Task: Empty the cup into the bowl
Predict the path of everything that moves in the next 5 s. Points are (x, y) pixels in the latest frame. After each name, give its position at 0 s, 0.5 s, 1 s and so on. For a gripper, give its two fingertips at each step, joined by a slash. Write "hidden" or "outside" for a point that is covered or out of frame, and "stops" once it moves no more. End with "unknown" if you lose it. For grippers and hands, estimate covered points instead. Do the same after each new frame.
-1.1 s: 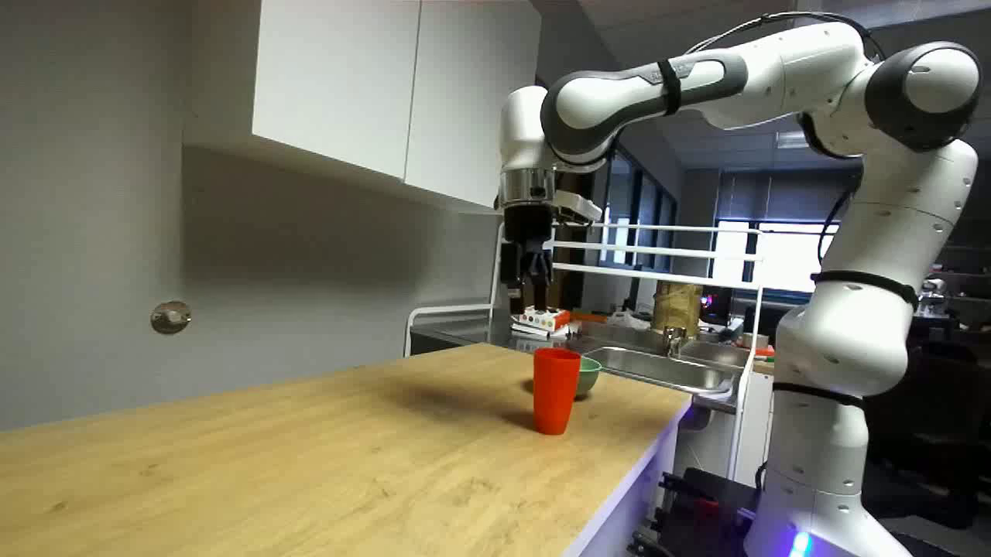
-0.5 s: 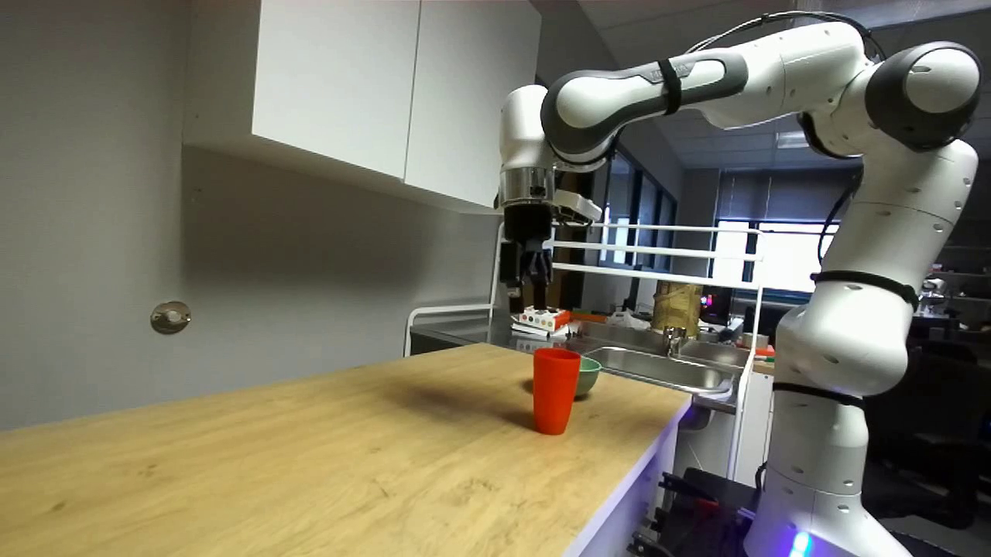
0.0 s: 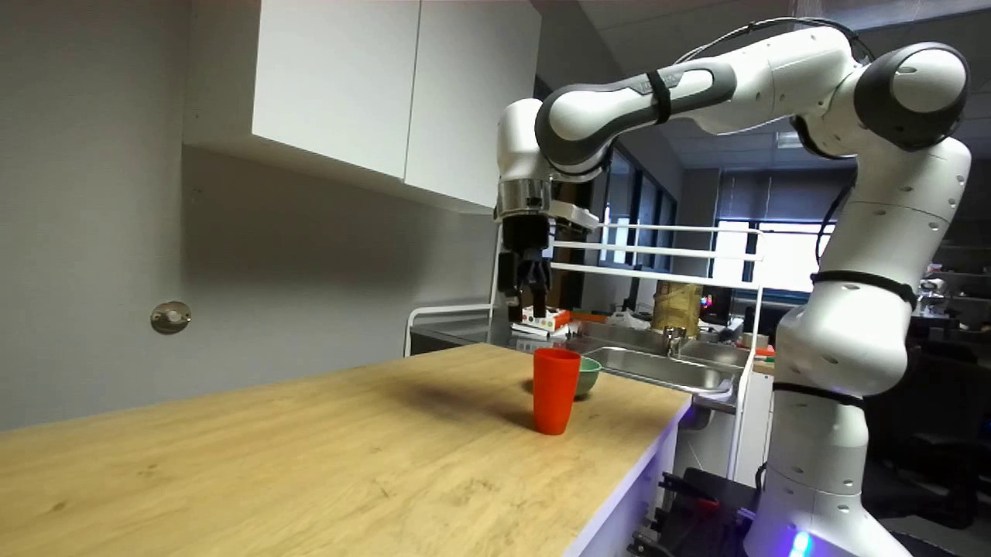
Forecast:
red plastic cup: (554, 390) (554, 390) (554, 390) (553, 392) (551, 383) (539, 357) (525, 342) (526, 340) (528, 337) (527, 326) (527, 312)
gripper: (538, 314)/(516, 317) (538, 339)/(513, 341) (549, 364)/(521, 365) (545, 381)/(531, 381) (539, 370)/(538, 370) (532, 337)/(531, 337) (515, 329)/(514, 329) (513, 330)/(513, 329) (531, 327)/(531, 326) (538, 311)/(538, 310) (541, 300)/(542, 299)

